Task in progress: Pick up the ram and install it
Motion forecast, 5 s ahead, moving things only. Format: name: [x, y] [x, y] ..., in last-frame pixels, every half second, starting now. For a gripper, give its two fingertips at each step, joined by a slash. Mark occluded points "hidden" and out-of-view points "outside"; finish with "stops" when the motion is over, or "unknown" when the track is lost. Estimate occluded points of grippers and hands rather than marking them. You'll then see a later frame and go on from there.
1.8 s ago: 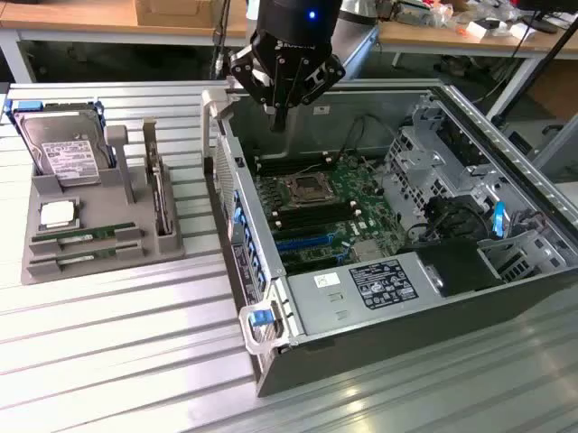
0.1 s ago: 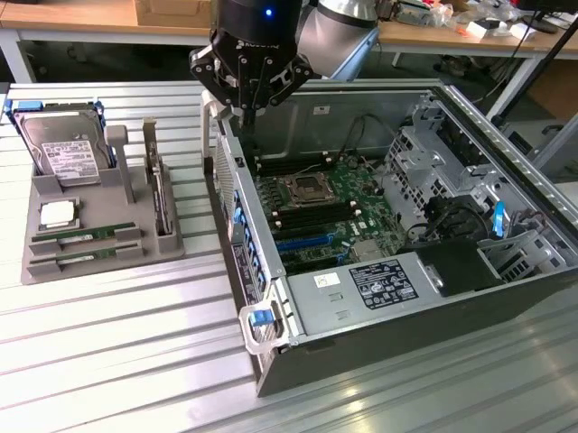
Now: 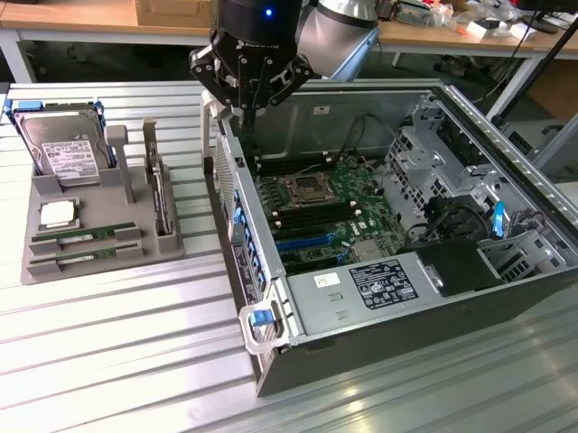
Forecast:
gripper: [248, 130]/[248, 130] [248, 130]/[247, 130] [246, 130]/[246, 130] [244, 130]/[244, 130] [243, 130]/[242, 130] [241, 130]/[241, 130] [239, 130]/[238, 130] [236, 130]/[235, 130] [233, 131]/[233, 131] [229, 131]/[229, 131] [226, 131]/[225, 131]

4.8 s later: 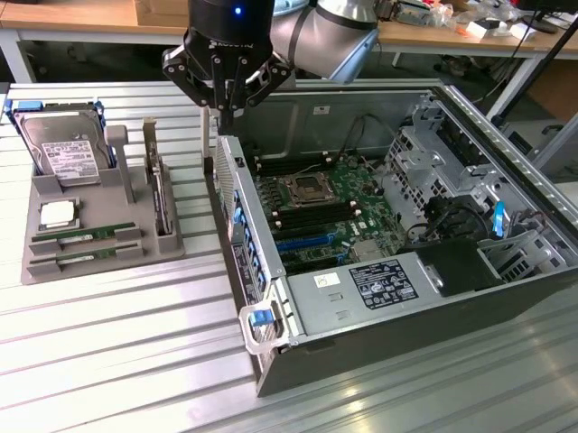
gripper: [227, 131]/[227, 131] [224, 131]/[223, 131] [221, 131]/[220, 131] [219, 132]/[218, 132] [216, 132]/[216, 132] [213, 132]/[213, 132] [210, 132]/[210, 132] [207, 132]/[207, 132] [205, 132]/[205, 132] stops

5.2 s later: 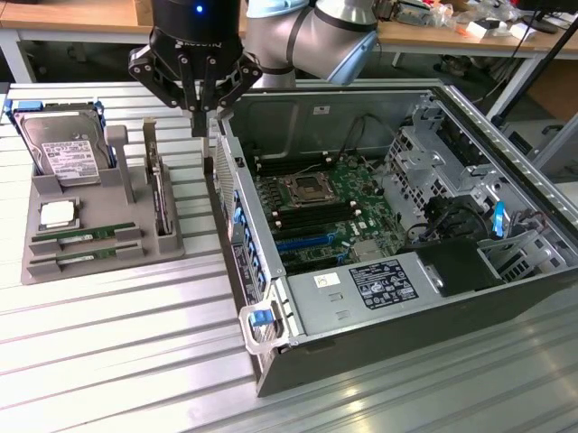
gripper: [202, 132]/[201, 132] [201, 132]/[201, 133] [199, 133]/[199, 133] [197, 133]/[196, 133] [195, 133]/[194, 133] [191, 133]/[191, 133] [186, 133]/[186, 133] [181, 134]/[180, 134] [176, 134]/[175, 134] [172, 134]/[171, 134] [168, 134]/[168, 134]

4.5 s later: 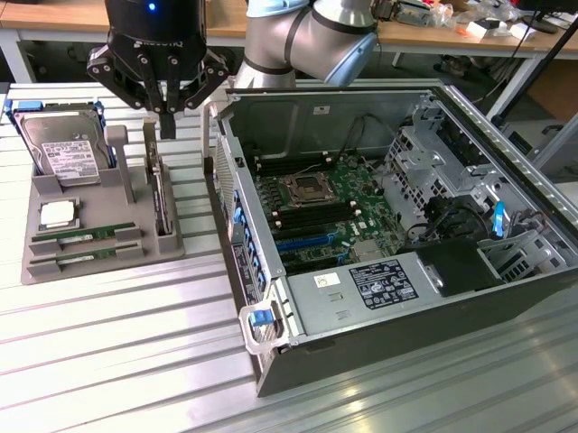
gripper: [172, 134]/[171, 134] [168, 134]/[168, 134] [165, 135]/[165, 135] [163, 135]/[162, 135] [160, 135]/[160, 135] [157, 135]/[156, 135] [154, 135]/[154, 135] [152, 135]/[151, 135] [145, 136]/[144, 136] [139, 136]/[139, 136] [133, 137]/[132, 137]

